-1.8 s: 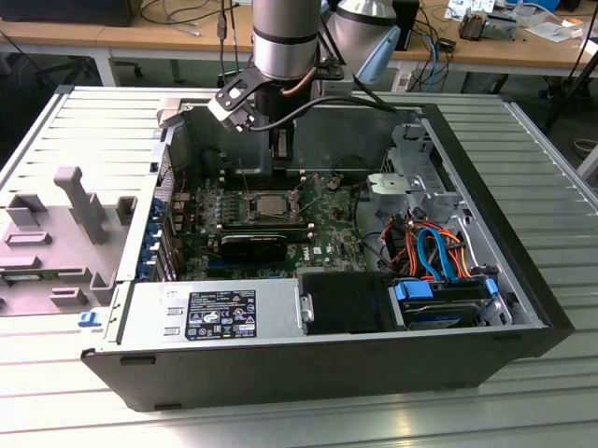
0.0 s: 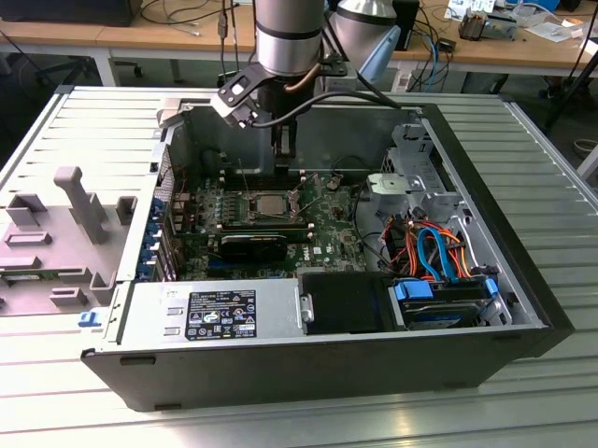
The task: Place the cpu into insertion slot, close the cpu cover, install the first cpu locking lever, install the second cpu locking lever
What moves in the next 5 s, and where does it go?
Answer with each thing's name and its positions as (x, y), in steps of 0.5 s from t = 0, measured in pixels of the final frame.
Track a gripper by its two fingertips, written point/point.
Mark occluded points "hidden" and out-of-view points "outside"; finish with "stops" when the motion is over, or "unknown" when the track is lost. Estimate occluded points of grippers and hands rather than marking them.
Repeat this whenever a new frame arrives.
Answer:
gripper: (281, 175)/(281, 175) (282, 175)/(282, 175) (282, 175)/(282, 174) (283, 174)/(282, 174) (283, 173)/(283, 173) (283, 173)/(283, 173) (287, 174)/(287, 174) (293, 174)/(293, 174) (298, 174)/(298, 174) (301, 174)/(301, 174) (304, 174)/(304, 174)

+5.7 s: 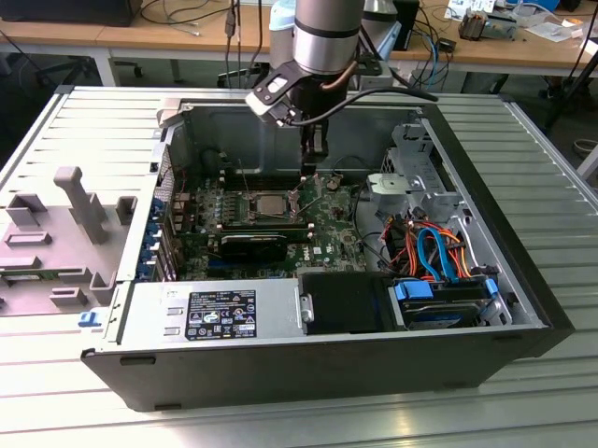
gripper: (307, 174)/(307, 174) (311, 174)/(311, 174) (314, 174)/(314, 174) (318, 174)/(317, 174) (320, 174)/(320, 174) (322, 174)/(322, 174) (323, 174)/(323, 173) stops

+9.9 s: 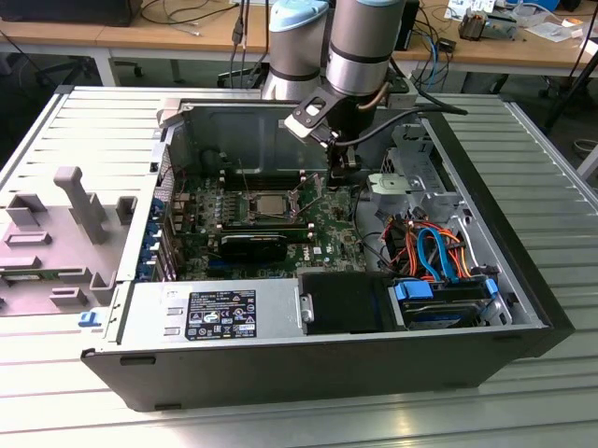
gripper: (332, 185)/(332, 185) (332, 185)/(332, 185) (321, 186)/(321, 185) (319, 186)/(319, 185) (318, 186)/(318, 185) (316, 186)/(316, 185) (315, 186)/(315, 185) (312, 186)/(312, 186) (310, 186)/(310, 186) stops

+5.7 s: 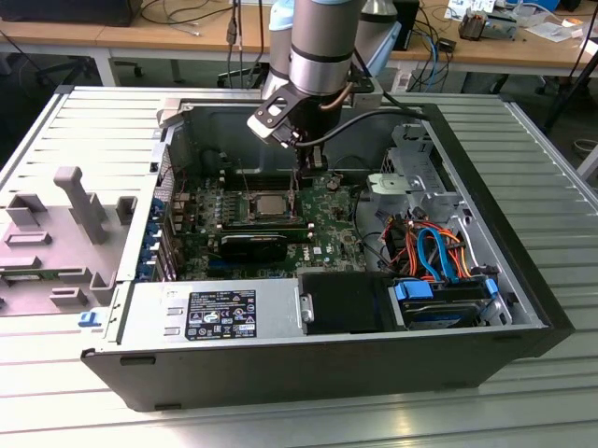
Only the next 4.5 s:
metal CPU cover: (293, 191) (288, 194) (283, 197) (277, 200) (272, 203) stops
gripper: (305, 186)/(305, 186) (301, 186)/(301, 186) (294, 186)/(294, 186) (290, 186)/(290, 186) (288, 187)/(288, 186) (287, 187)/(287, 186) (285, 187)/(285, 186) (282, 187)/(282, 187) stops

